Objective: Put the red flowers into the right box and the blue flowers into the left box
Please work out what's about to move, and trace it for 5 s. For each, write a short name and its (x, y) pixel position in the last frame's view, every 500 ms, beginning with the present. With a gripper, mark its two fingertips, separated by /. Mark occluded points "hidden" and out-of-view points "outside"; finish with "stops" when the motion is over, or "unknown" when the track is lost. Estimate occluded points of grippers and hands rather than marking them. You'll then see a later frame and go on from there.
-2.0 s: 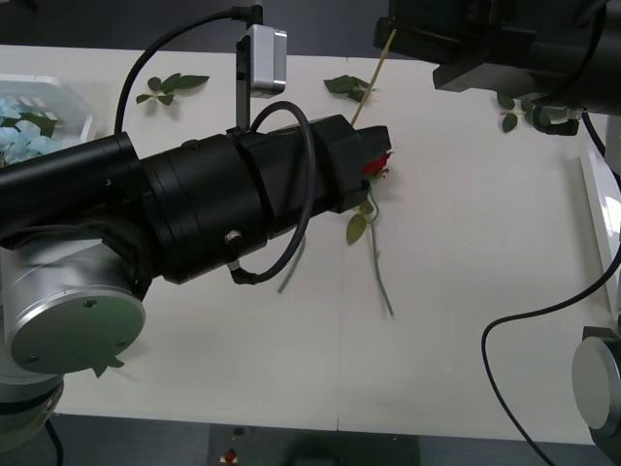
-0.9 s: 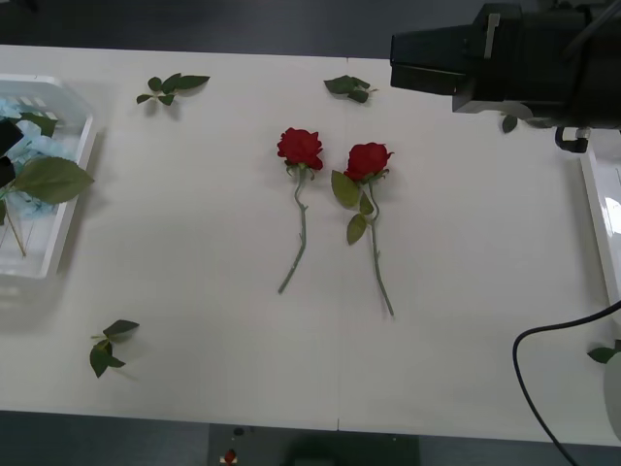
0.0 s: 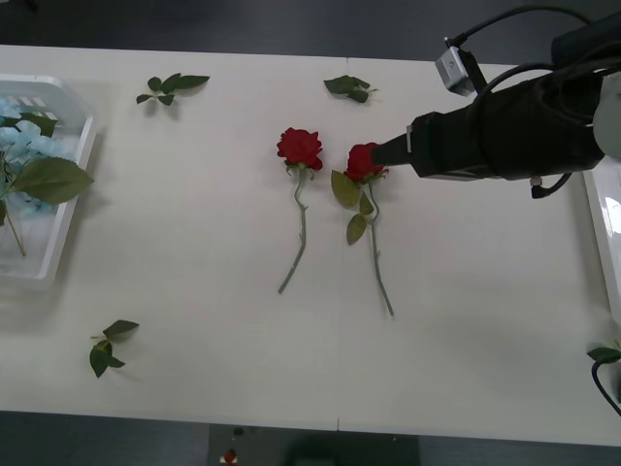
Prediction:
red rose with leaves: (365, 219) (365, 219) (365, 219) (365, 219) (368, 220) (374, 221) (380, 222) (406, 208) (474, 158) (574, 121) hidden
left gripper: outside outside outside (38, 195)/(2, 236) (90, 184)/(64, 217) (177, 166)/(167, 185) (264, 149)/(271, 153) (278, 160)/(294, 178) (288, 175)/(313, 184) (291, 184)/(319, 190) (292, 198)/(322, 205)
right gripper: (372, 154)/(406, 158) (386, 187)/(413, 186) (375, 193)/(401, 194) (364, 198)/(389, 201) (363, 201)/(384, 204) (370, 202)/(383, 205) (376, 204)/(382, 206) (405, 190)/(410, 192) (479, 138)/(486, 140) (582, 102)/(589, 104) outside

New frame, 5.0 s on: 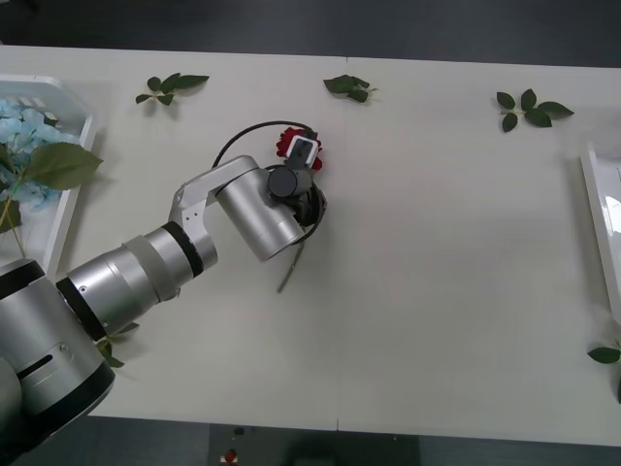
red rose with bare stem: (300, 202) (300, 202) (300, 202) (300, 202) (313, 192) (374, 142) (434, 93) (482, 51) (500, 34) stops
left gripper: (292, 198)/(322, 205) (292, 196)/(321, 201) (294, 193)/(321, 199) (297, 194)/(315, 198) (313, 183)/(319, 184) (368, 121)/(375, 121) (423, 59)/(432, 57) (462, 14)/(472, 12) (472, 2)/(481, 0) stops
right gripper: outside outside outside outside outside outside outside (597, 152)/(619, 156) (582, 136)/(599, 144) (545, 92)/(548, 111) (517, 64)/(512, 85)

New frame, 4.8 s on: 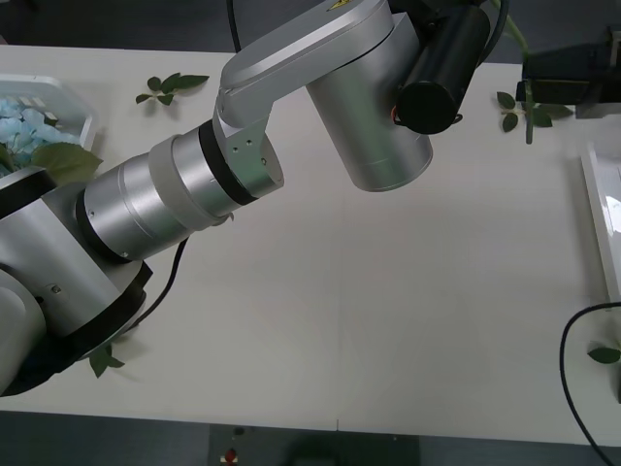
red rose with bare stem: (499, 33) (499, 33) (499, 33) (499, 33) (506, 31) (544, 39) (589, 53) hidden hidden hidden hidden
left gripper: (472, 2)/(481, 0) (472, 2)/(481, 0) (472, 2)/(481, 0) (469, 2)/(483, 0) (450, 5)/(486, 0) outside outside (257, 48)/(308, 81) (238, 70)/(272, 120) (247, 79)/(274, 135) (246, 81)/(271, 137)
right gripper: (523, 66)/(517, 91) (507, 61)/(504, 76) (495, 56)/(494, 64) (495, 55)/(495, 63) (507, 54)/(506, 62) (565, 70)/(564, 77) outside outside outside outside outside

